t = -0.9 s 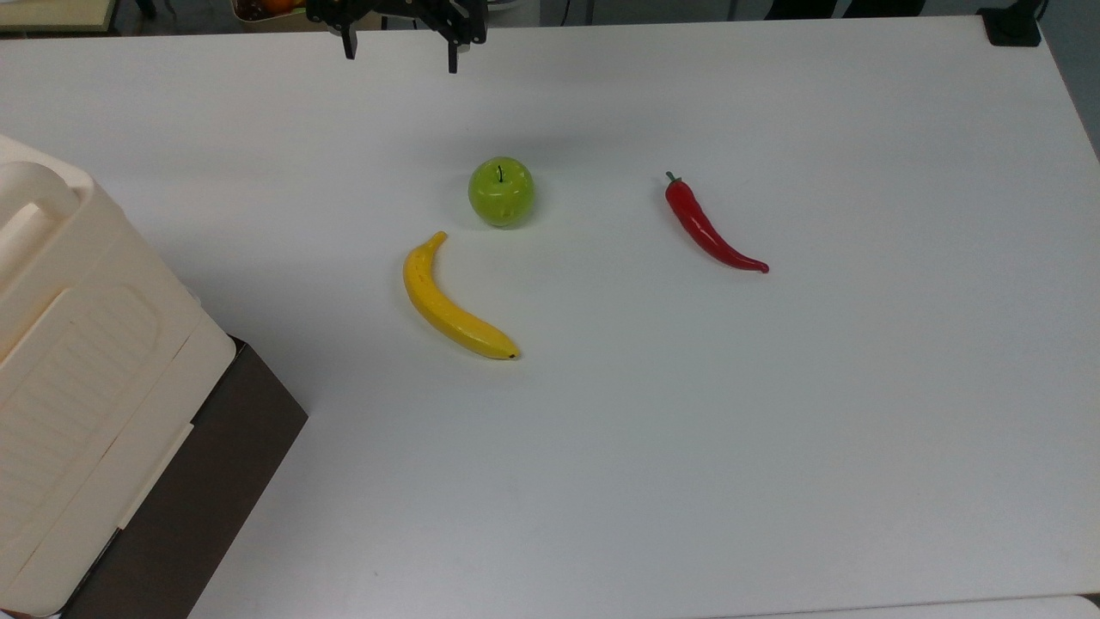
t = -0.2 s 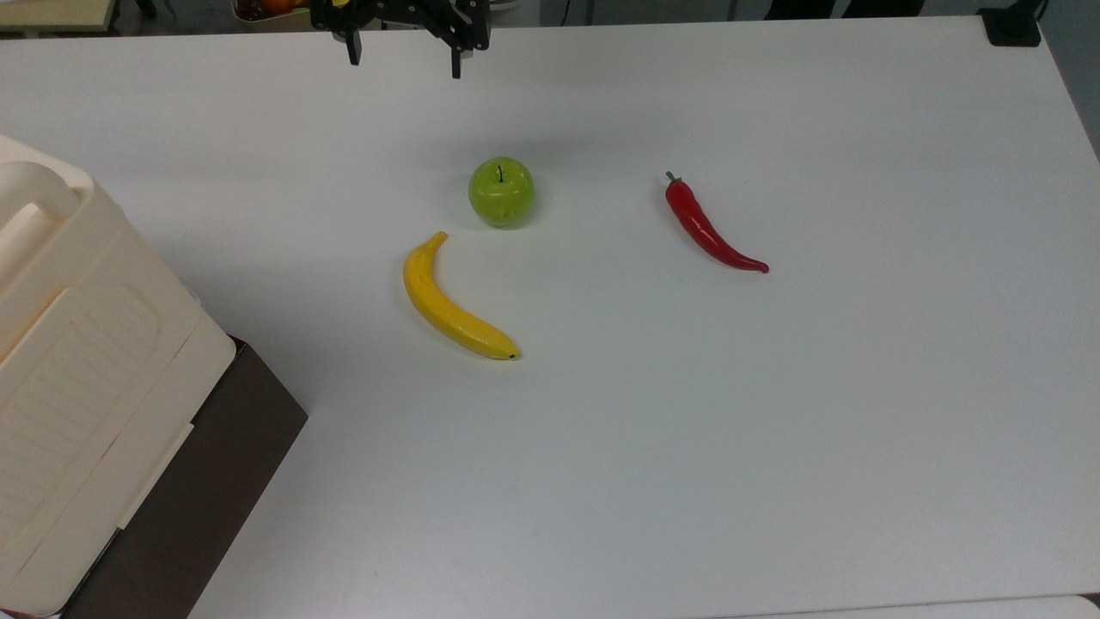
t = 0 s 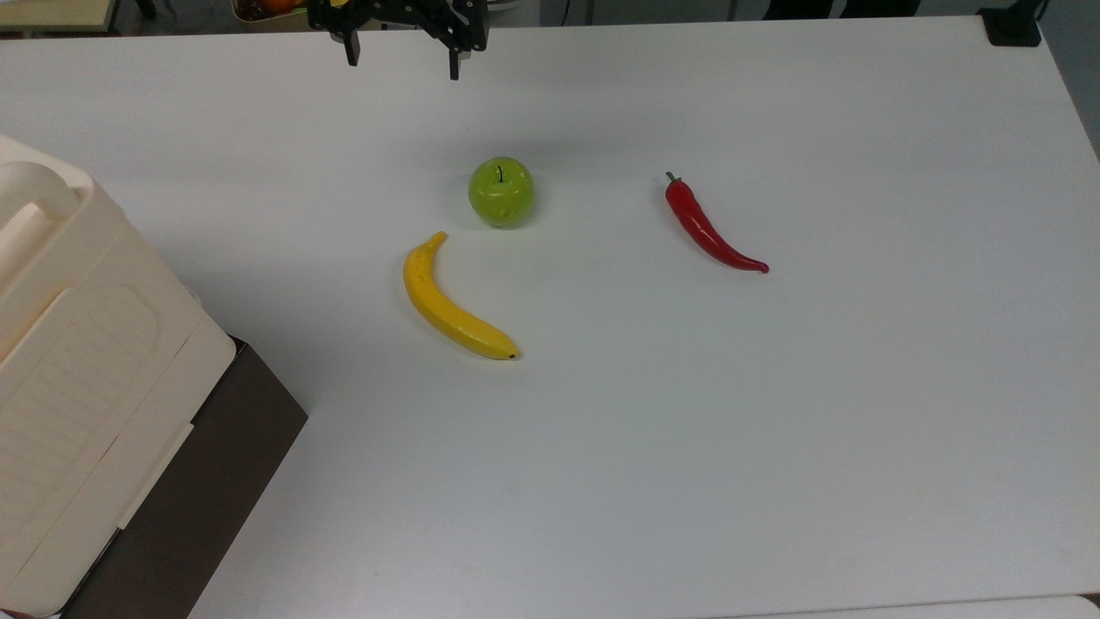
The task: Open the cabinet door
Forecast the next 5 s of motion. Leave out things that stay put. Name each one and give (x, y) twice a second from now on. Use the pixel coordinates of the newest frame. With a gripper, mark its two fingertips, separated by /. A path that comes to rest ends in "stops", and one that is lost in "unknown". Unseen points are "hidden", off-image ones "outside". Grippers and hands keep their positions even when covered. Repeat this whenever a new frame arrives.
gripper: (360, 62)/(452, 75) (254, 91)/(345, 118) (144, 136)/(229, 176) (109, 193)/(188, 230) (102, 215)/(166, 245) (120, 235)/(147, 248) (127, 239)/(142, 246) (150, 212)/(165, 219) (170, 176)/(215, 199) (138, 82)/(229, 128) (48, 65)/(153, 109)

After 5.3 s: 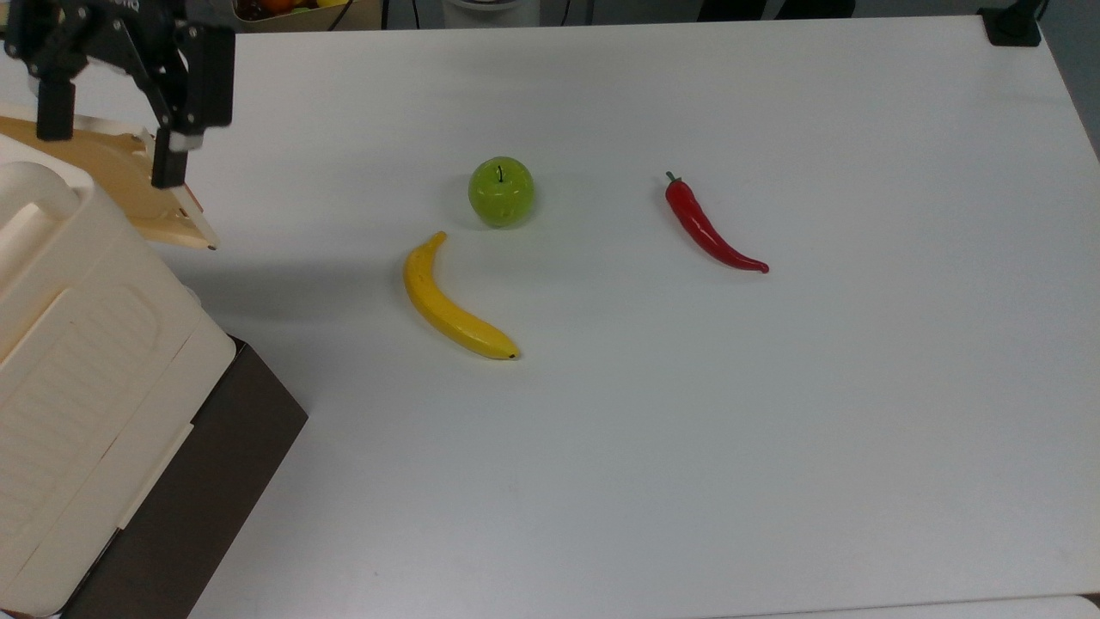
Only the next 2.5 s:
cream plastic cabinet door: (46, 163) (55, 144) (54, 100) (42, 73) (29, 58) (22, 52)
gripper: (57, 141)/(160, 184) (80, 139)/(178, 185) (128, 65)/(228, 108) (225, 59)/(323, 88) (349, 87)/(446, 98) (386, 47)/(480, 55)

